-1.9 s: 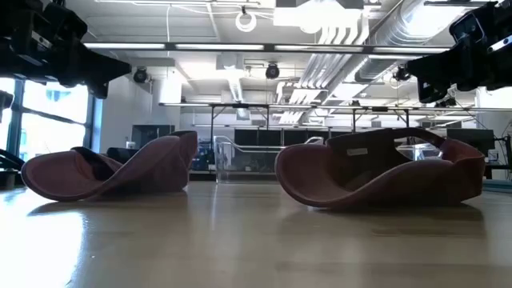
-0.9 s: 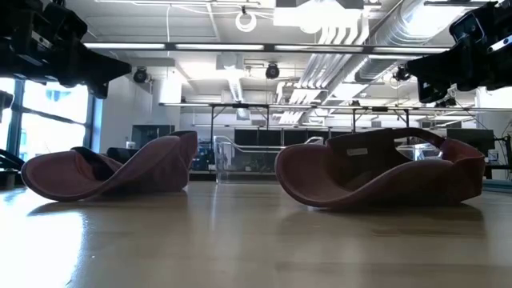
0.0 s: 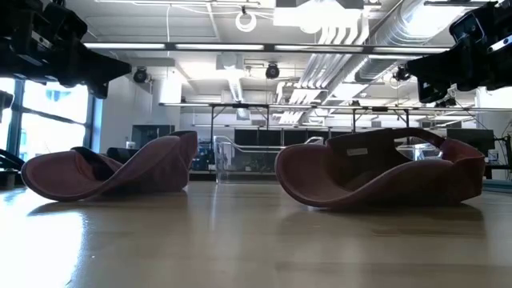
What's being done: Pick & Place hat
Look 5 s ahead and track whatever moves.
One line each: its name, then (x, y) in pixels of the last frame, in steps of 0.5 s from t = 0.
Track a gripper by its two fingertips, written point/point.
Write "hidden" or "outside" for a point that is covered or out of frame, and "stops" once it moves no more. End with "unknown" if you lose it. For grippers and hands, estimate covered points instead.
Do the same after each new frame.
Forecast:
pink baseball cap: (382, 170) (382, 170) (382, 170) (382, 170) (382, 170) (382, 170) (380, 171) (340, 114) (324, 105) (345, 134) (373, 152)
robot's left gripper: (130, 73)/(130, 73) (130, 73)/(130, 73) (130, 73)/(130, 73) (130, 73)/(130, 73) (130, 73)/(130, 73) (130, 73)/(130, 73) (130, 73)/(130, 73) (131, 63)/(131, 63) (125, 33)/(125, 33) (139, 51)/(139, 51) (145, 52)/(145, 52)
robot's right gripper: (407, 69)/(406, 70) (404, 51)/(403, 52) (397, 34)/(397, 35) outside (325, 27)/(313, 51) (414, 160)/(361, 155) (381, 199)/(363, 190) (310, 25)/(309, 25) outside (309, 36)/(308, 38) (357, 55)/(352, 73)

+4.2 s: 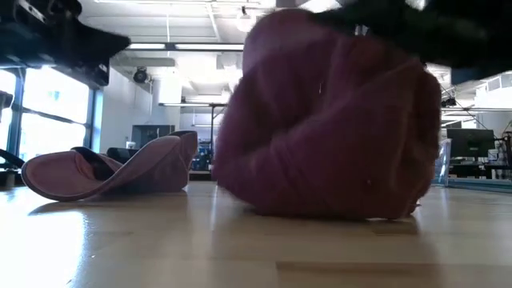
pink baseball cap: (328, 124) (356, 141) (385, 159) (396, 166) (395, 169) (409, 170) (418, 170) (419, 170) (404, 161) (330, 87) (282, 29)
robot's left gripper: (131, 43)/(131, 43) (143, 52)/(143, 52) (145, 49)/(145, 49) (148, 52)/(148, 52) (198, 84)/(198, 84) (267, 128)/(267, 128) (305, 110)/(305, 110) (304, 112)/(304, 112) (289, 104)/(288, 106) outside outside
robot's right gripper: (306, 19)/(305, 23) (326, 56)/(324, 63) (358, 43)/(353, 62) (349, 50)/(347, 66) (398, 124)/(387, 129) (454, 153)/(419, 161) (471, 122)/(438, 128) (471, 182)/(432, 170) (432, 157)/(428, 155) (354, 25)/(354, 25) outside

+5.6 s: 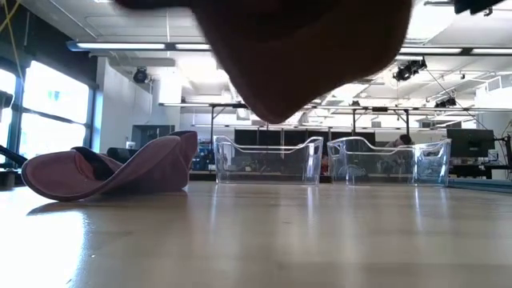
pink baseball cap: (294, 16) (333, 90) (305, 161) (301, 162) (300, 166) (300, 167) (299, 168) (292, 172) (287, 171) (286, 165) (284, 160)
robot's left gripper: outside (208, 13)/(207, 14) (219, 25)/(218, 25) (219, 25)/(219, 25) (218, 27)/(217, 27) (217, 28)/(216, 28) (215, 56)/(215, 57) (216, 80)/(216, 81) (213, 83)/(212, 84) stops
robot's right gripper: outside (320, 65)/(319, 65) (344, 98)/(338, 100) (310, 104)/(294, 97) (298, 141)/(293, 136) (300, 118)/(300, 118) (306, 142)/(298, 137) (289, 184)/(285, 179) (299, 117)/(299, 117) (327, 145)/(310, 133) (306, 165)/(301, 154)

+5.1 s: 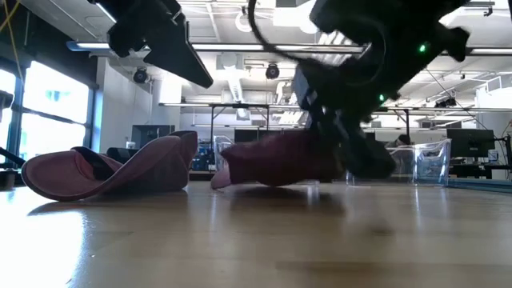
pink baseball cap: (284, 158) (362, 20) (335, 131) (325, 164) (325, 167) (329, 170) (334, 169) (333, 168) (332, 158) (321, 150) (306, 150)
robot's left gripper: (212, 81)/(212, 82) (198, 7)/(199, 7) (194, 13)/(195, 13) (196, 21)/(197, 21) (206, 80)/(207, 81) (230, 101)/(232, 101) (275, 89)/(276, 88) (288, 137)/(294, 138) (283, 140)/(294, 143) (281, 111)/(282, 113) (278, 99)/(278, 99)
robot's right gripper: (300, 144)/(299, 141) outside (310, 130)/(311, 130) (324, 113)/(330, 109) (316, 159)/(316, 158) (328, 157)/(328, 156) (362, 119)/(363, 115) (348, 153)/(351, 150) (340, 109)/(340, 108) (340, 108)/(340, 107) (352, 87)/(351, 88)

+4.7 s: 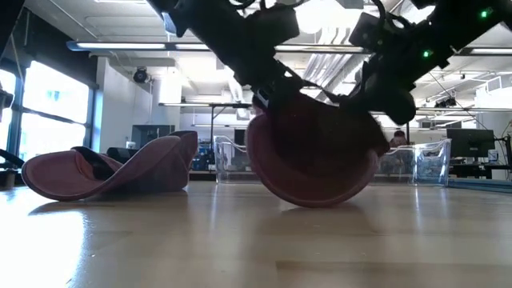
pink baseball cap: (314, 147) (301, 152) (302, 149) (303, 146) (299, 134) (286, 110) (273, 85) (292, 131) (300, 161) (297, 164) (302, 160)
robot's left gripper: (283, 94)/(283, 94) (279, 106)/(279, 106) (299, 92)/(299, 92) (297, 82)/(297, 82) (290, 66)/(290, 66) (300, 31)/(300, 31) outside (298, 94)/(298, 94) (276, 119)/(278, 119) (260, 90)/(263, 92) (266, 130)/(266, 131)
robot's right gripper: (340, 110)/(340, 106) (353, 99)/(345, 98) (304, 151)/(304, 150) (308, 158)/(308, 157) (341, 41)/(340, 41) (393, 34)/(390, 41) (390, 51)/(383, 53) (394, 46)/(387, 50) (389, 50)/(384, 56) (342, 105)/(347, 109) (339, 144)/(339, 143)

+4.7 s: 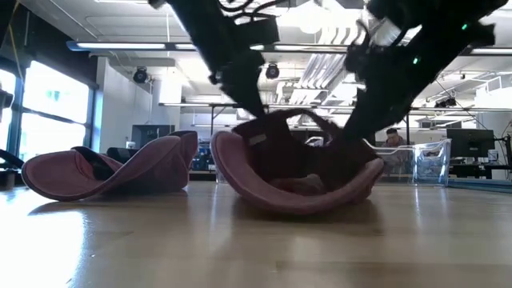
pink baseball cap: (296, 164) (305, 157) (315, 150) (324, 142) (332, 133) (341, 125) (339, 123) (351, 128) (349, 129) (332, 125) (318, 128)
robot's left gripper: (263, 116)/(267, 119) (270, 118)/(270, 118) (266, 88)/(266, 88) (254, 86)/(257, 88) (332, 121)/(333, 121) (336, 156)/(336, 156) (374, 128)/(375, 128) (351, 137)/(351, 137) (354, 142)/(354, 142) (348, 157)/(348, 157) (334, 141)/(339, 143)
robot's right gripper: (339, 142)/(344, 143) (340, 120)/(341, 120) (347, 98)/(347, 97) (347, 96)/(348, 96) (342, 84)/(342, 83) (340, 36)/(340, 37) (340, 31)/(340, 32) (340, 35)/(340, 36) (339, 21)/(339, 22) (342, 23)/(341, 23) (340, 29)/(340, 29)

